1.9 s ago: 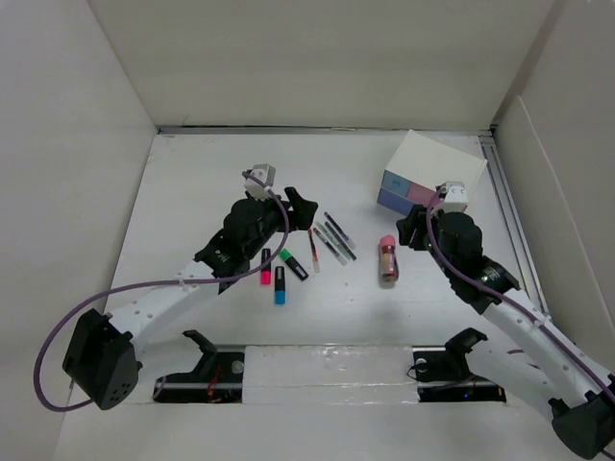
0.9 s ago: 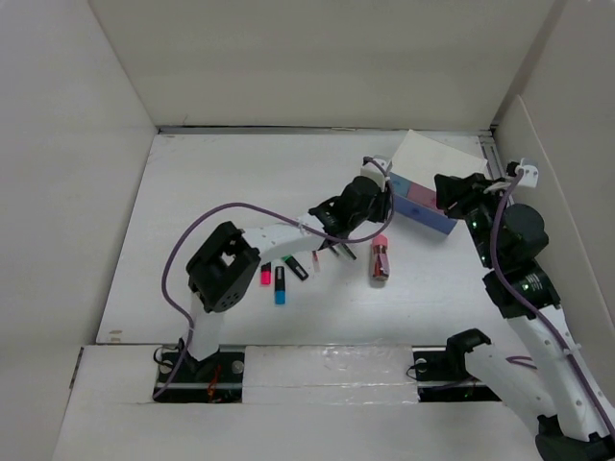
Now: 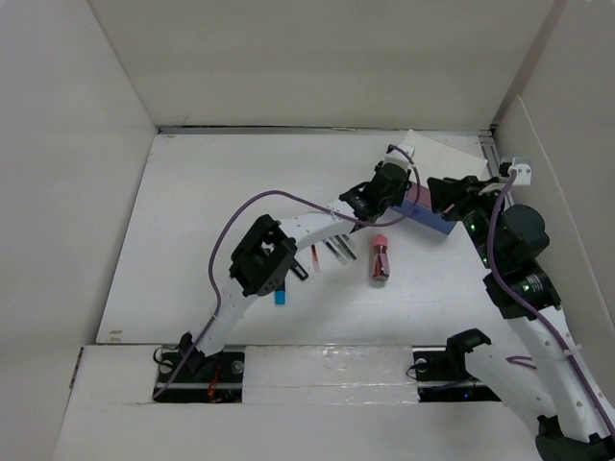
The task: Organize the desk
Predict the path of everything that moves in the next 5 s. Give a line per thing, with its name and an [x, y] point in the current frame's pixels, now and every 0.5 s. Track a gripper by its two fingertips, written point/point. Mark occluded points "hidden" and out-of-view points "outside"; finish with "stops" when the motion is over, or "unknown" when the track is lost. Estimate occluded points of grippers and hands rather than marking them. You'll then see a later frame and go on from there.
light blue drawer: hidden hidden [405, 168] [397, 179] [388, 188] [384, 191] [381, 193] stops
pink drawer: [443, 180] [443, 180] [442, 180] [441, 180] [439, 181] [437, 183] [434, 184] stops
robot's left gripper: [391, 185]/[400, 188] [392, 183]/[400, 186] [393, 184]/[398, 186] [378, 198]/[384, 200] [366, 210]/[371, 212] [365, 213]/[370, 215] [362, 216]/[368, 218] stops
robot's right gripper: [430, 177]/[443, 177] [429, 177]/[442, 178] [428, 180]/[441, 180] [425, 182]/[437, 182] [424, 185]/[437, 185] [423, 185]/[436, 186] [419, 191]/[419, 191] [416, 192]/[416, 192] [406, 198]/[406, 198] [403, 194]/[403, 194] [401, 193]/[401, 193]

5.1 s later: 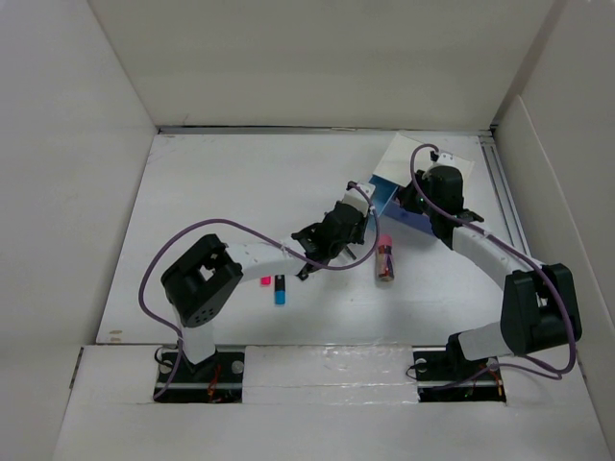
clear tube with pink cap: [385, 258] [384, 258] [380, 258] hidden hidden hidden [378, 235] [361, 200] hidden hidden hidden
robot's left gripper: [361, 218]/[366, 221] [345, 214]/[362, 220] [369, 261]/[387, 268] [369, 268]/[391, 274] [373, 266]/[389, 271] [372, 271]/[388, 277] [366, 254]/[384, 261] [359, 196]/[376, 201] [362, 204]/[379, 210] [364, 192]/[380, 198] [362, 191]/[378, 197]
robot's right gripper: [401, 193]/[401, 193] [402, 190]/[403, 191] [401, 182]/[411, 185] [412, 195]/[428, 197] [412, 198]/[429, 200] [413, 197]/[430, 199] [419, 194]/[437, 195] [418, 194]/[435, 195] [416, 199]/[433, 199] stops

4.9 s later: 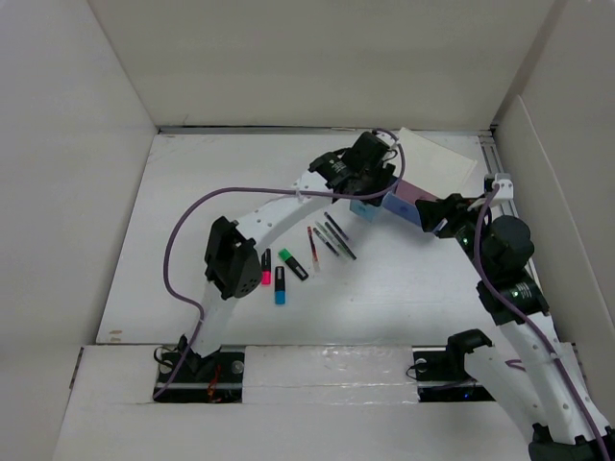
light blue drawer: [375, 191] [375, 190] [375, 190] [375, 190] [375, 190] [379, 186] [384, 181] [394, 169] [400, 161] stops
clear tube with pink cap: hidden hidden [377, 187] [377, 187] [377, 187] [380, 184] [386, 178] hidden hidden hidden hidden
robot's left gripper: [363, 192]/[379, 199] [366, 189]/[381, 195] [365, 171]/[384, 178] [334, 202]/[336, 202] [356, 218]/[359, 218] [367, 208]/[369, 209] [373, 203]/[376, 203] [384, 187]/[386, 188] [393, 176]/[396, 176] [373, 191]/[377, 192] [351, 221]/[355, 221]
robot's right gripper: [418, 199]/[435, 199] [417, 201]/[434, 201] [416, 201]/[433, 201] [420, 203]/[420, 203] [413, 202]/[413, 202] [416, 178]/[416, 178] [414, 177]/[414, 177] [415, 181]/[415, 181] [427, 184]/[427, 184] [432, 212]/[433, 213] [452, 195]/[456, 198]

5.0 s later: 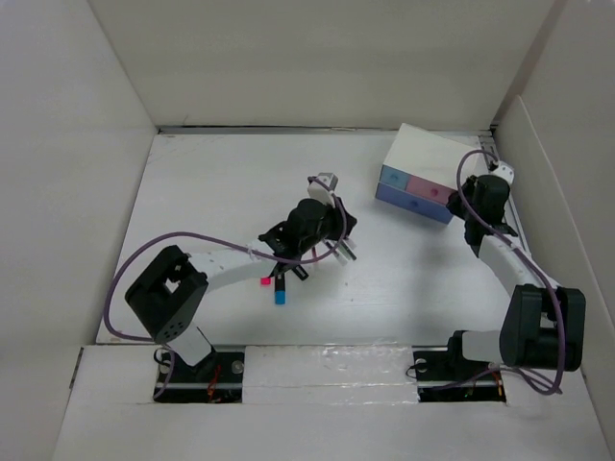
pink drawer: [440, 172] [440, 172] [440, 172] [437, 175] [424, 188] [415, 196] stops
robot's left gripper: [351, 218]/[356, 218] [334, 223]/[342, 224] [326, 228]/[334, 228] [328, 228]/[335, 228] [343, 227]/[350, 227] [358, 212]/[364, 213] [365, 215]/[376, 216] [389, 214]/[405, 217] [390, 204]/[409, 207] [395, 215]/[404, 217] [406, 209]/[417, 213]
robot's right gripper: [453, 196]/[456, 198] [430, 196]/[440, 201] [429, 192]/[434, 195] [427, 195]/[431, 197] [418, 208]/[422, 209] [394, 218]/[394, 218] [395, 221]/[400, 222] [455, 175]/[469, 182] [459, 187]/[471, 193] [458, 191]/[466, 195] [455, 190]/[462, 194]

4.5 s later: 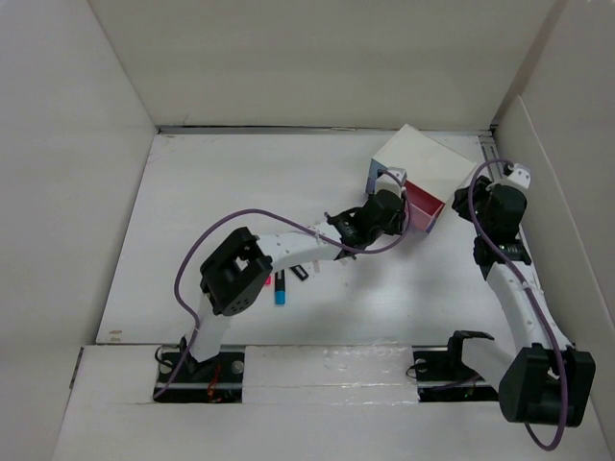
pink drawer: [415, 196] [415, 196] [415, 196] [415, 196] [415, 196] [415, 196] [415, 196] [415, 196] [414, 197] [410, 201] [405, 206]
robot's left gripper: [395, 215]/[404, 217] [406, 209]/[417, 213] [402, 213]/[413, 217] [389, 215]/[402, 219] [396, 206]/[407, 211] [402, 204]/[412, 208] [400, 206]/[411, 211] [402, 209]/[409, 212] [402, 210]/[407, 212] [392, 215]/[397, 218] [387, 225]/[392, 228]
robot's right gripper: [458, 191]/[466, 195] [455, 190]/[462, 194] [452, 188]/[460, 191] [451, 188]/[458, 191] [451, 187]/[458, 190] [451, 187]/[458, 190] [451, 187]/[458, 190] [451, 187]/[458, 190] [450, 187]/[457, 190] stops

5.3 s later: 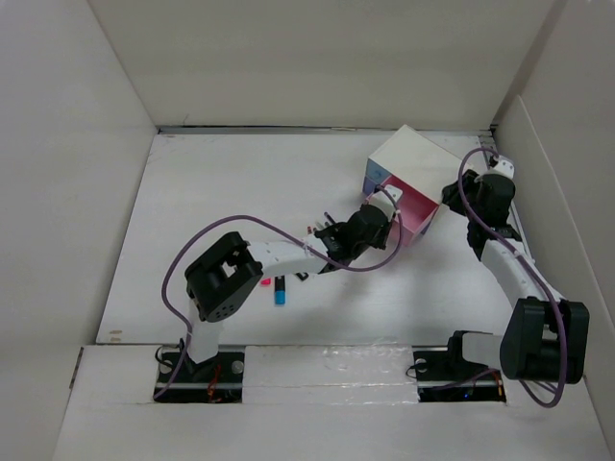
green-capped highlighter: [293, 264] [293, 264] [293, 264] [293, 264] [300, 259] [342, 228] [383, 197] [406, 183] hidden hidden hidden
robot's left gripper: [384, 225]/[389, 228] [367, 217]/[393, 229] [299, 198]/[322, 196] [251, 226]/[270, 219] [242, 249]/[259, 239] [232, 247]/[248, 236] [252, 254]/[273, 246] [259, 270]/[283, 264] [259, 272]/[280, 266] [252, 270]/[270, 264] [258, 266]/[266, 264]
robot's right gripper: [446, 188]/[453, 192] [449, 183]/[460, 188] [387, 178]/[387, 178] [298, 253]/[307, 247] [290, 267]/[299, 260] [293, 262]/[299, 258] [384, 167]/[392, 166] [406, 189]/[414, 189] [402, 196]/[416, 196] [395, 198]/[409, 196] [385, 201]/[399, 198]

